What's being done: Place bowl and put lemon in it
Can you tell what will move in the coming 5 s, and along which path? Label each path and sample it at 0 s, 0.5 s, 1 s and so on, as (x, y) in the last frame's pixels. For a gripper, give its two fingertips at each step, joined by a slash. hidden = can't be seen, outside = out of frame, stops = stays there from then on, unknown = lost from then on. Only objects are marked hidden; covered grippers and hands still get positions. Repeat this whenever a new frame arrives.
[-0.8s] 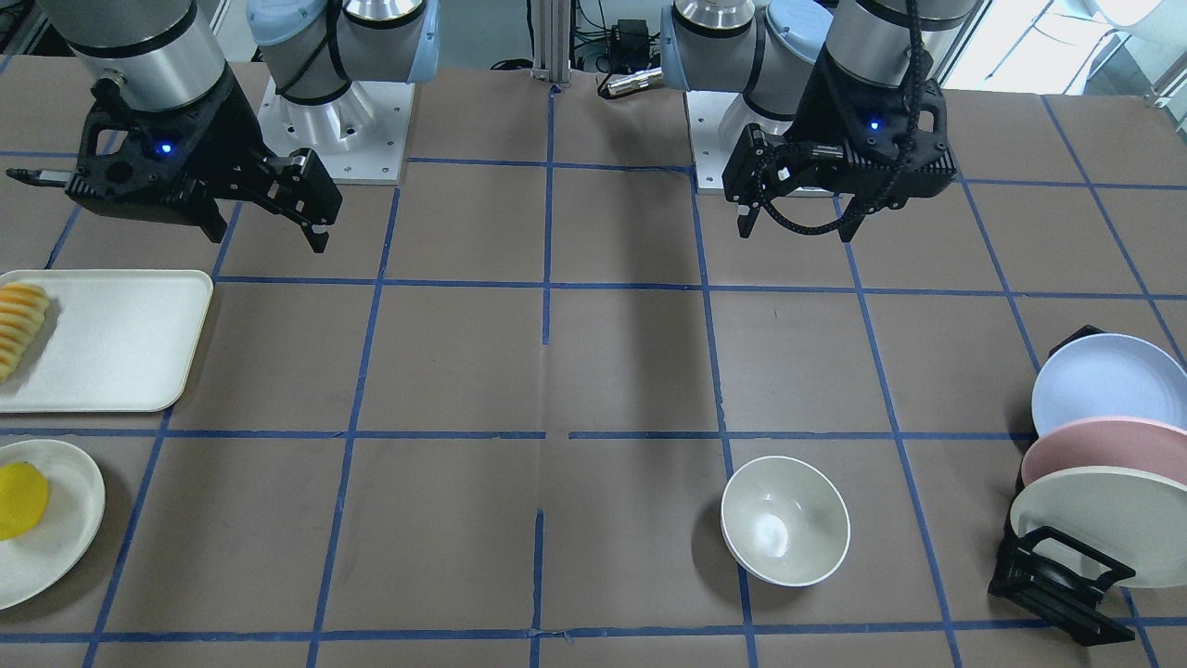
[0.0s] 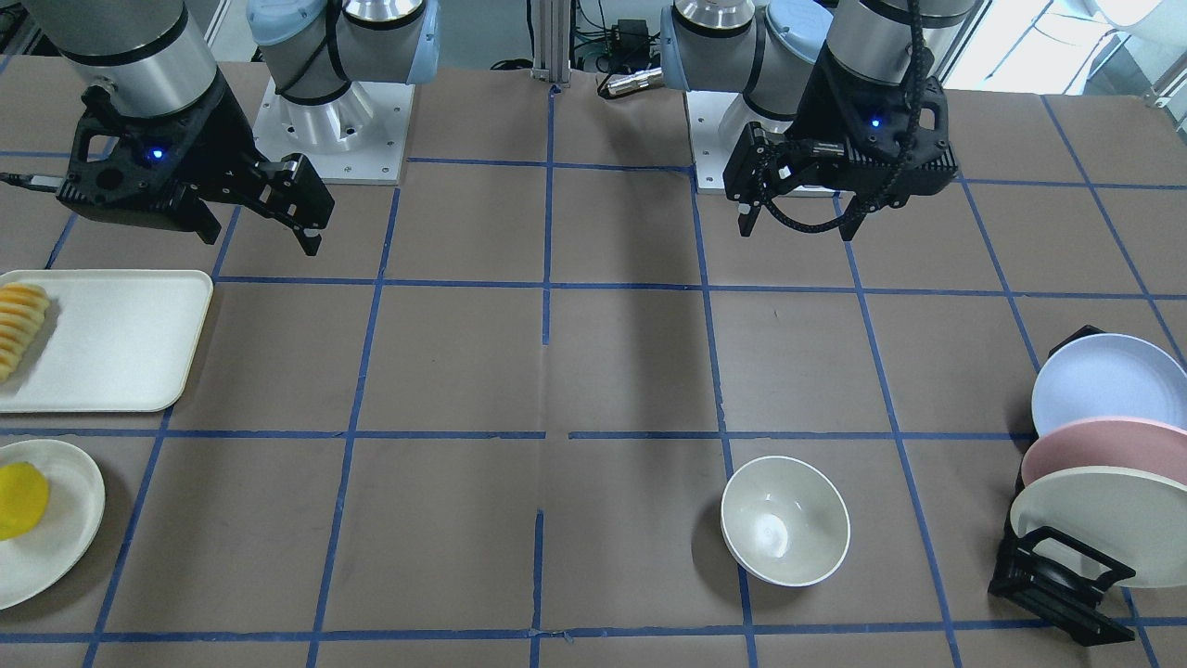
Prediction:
white bowl: (784, 521) (784, 521) (784, 521) (784, 521) (784, 521) (777, 517) (768, 512) (709, 493) (616, 465) (550, 440) (533, 422)
yellow lemon: (15, 499) (15, 499) (15, 499) (15, 499) (15, 499) (15, 499) (15, 499) (13, 499) (11, 499) (9, 489) (8, 461)
robot's left gripper: (838, 236)/(747, 230) (861, 270)/(774, 266) (893, 394)/(816, 396) (868, 492)/(799, 495) (853, 513)/(790, 516) (827, 518)/(808, 518) (821, 515)/(821, 515) (799, 505)/(799, 505) (723, 484)/(723, 484) (589, 422)/(589, 422) (585, 419)/(585, 419)
robot's right gripper: (309, 245)/(215, 233) (251, 267)/(158, 253) (88, 322)/outside (1, 388)/outside outside (14, 461)/outside (12, 475)/outside (20, 482)/outside (27, 487)/outside (12, 481)/outside (22, 443)/outside

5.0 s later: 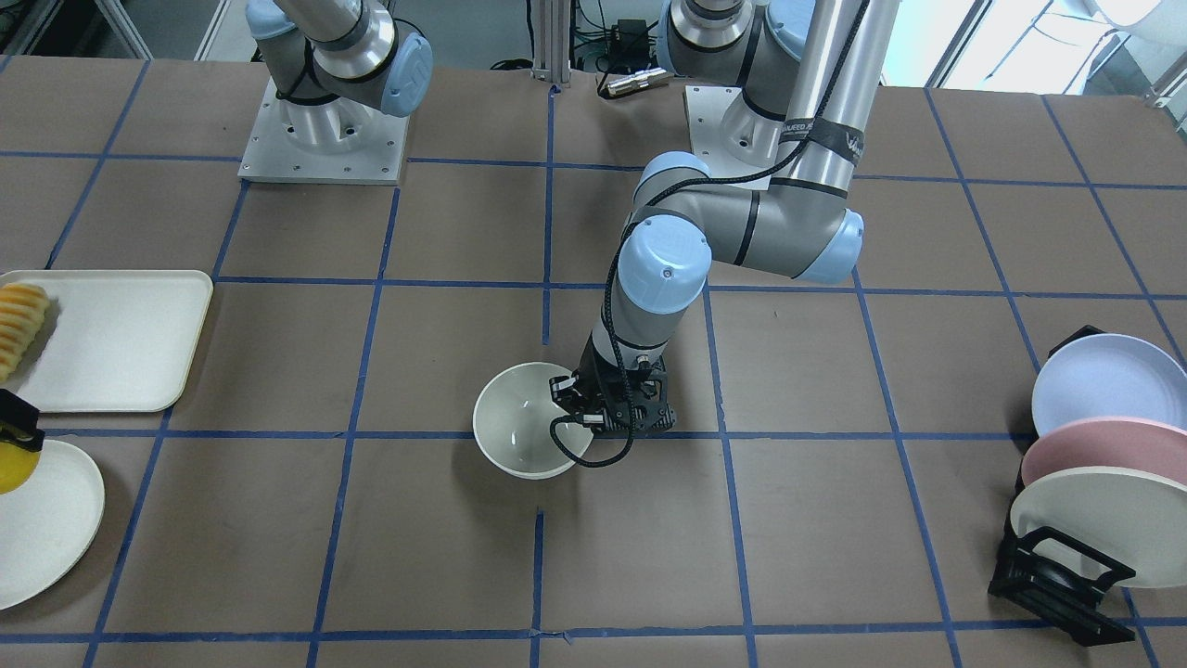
yellow lemon: (7, 460) (126, 422) (271, 394) (399, 377) (453, 396) (507, 414) (540, 428) stops
robot's left gripper: (586, 420)/(586, 420) (633, 409)/(594, 413) (687, 317)/(610, 320) (791, 244)/(702, 235) (834, 220)/(744, 216) (839, 234)/(748, 232) stops
robot's right gripper: (24, 442)/outside (149, 408)/(84, 402) (335, 382)/(274, 366) (444, 363)/(386, 348) (513, 383)/(458, 372) (545, 404)/(493, 396) (563, 412)/(513, 406) (567, 420)/(518, 415) (575, 421)/(505, 415) (515, 400)/(437, 392) (371, 332)/(282, 316)

